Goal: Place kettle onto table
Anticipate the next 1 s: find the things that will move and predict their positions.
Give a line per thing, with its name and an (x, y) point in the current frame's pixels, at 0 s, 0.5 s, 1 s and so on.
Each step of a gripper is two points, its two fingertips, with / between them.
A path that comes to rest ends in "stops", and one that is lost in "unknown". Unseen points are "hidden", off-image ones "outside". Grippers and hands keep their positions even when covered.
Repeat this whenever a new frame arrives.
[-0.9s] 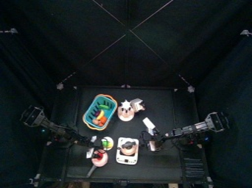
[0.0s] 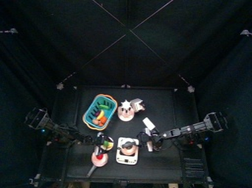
right gripper: (145, 130)/(149, 150) (140, 131)/(144, 152) (142, 130)/(146, 151)

